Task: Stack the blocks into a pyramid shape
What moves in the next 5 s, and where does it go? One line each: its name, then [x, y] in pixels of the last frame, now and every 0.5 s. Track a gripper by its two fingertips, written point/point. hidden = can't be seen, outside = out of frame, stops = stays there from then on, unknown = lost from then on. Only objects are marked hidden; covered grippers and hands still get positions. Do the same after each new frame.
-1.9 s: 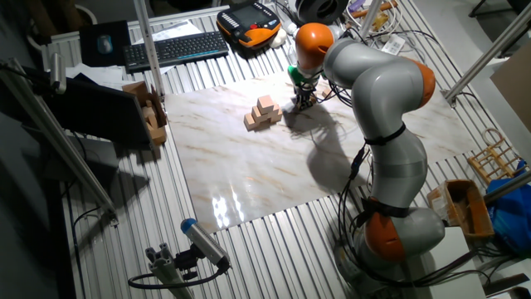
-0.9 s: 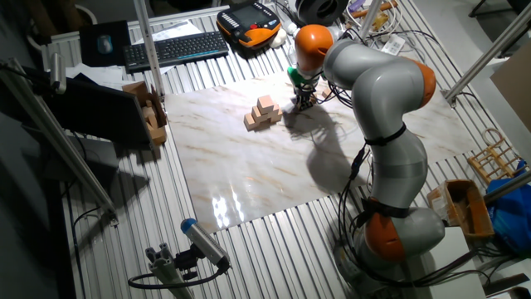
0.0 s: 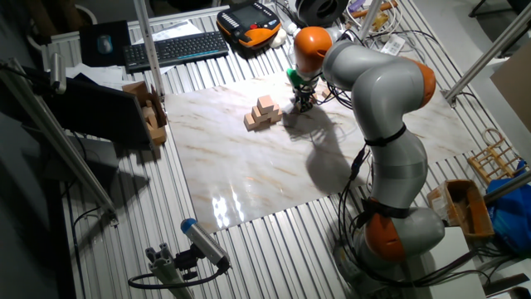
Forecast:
gripper: [296, 102]/[301, 111] [297, 100]/[302, 109] [302, 96]/[308, 105] [308, 93]/[313, 102] [311, 90]/[316, 103] [312, 90]/[317, 103] [312, 91]/[317, 103] [312, 94]/[316, 103] stops

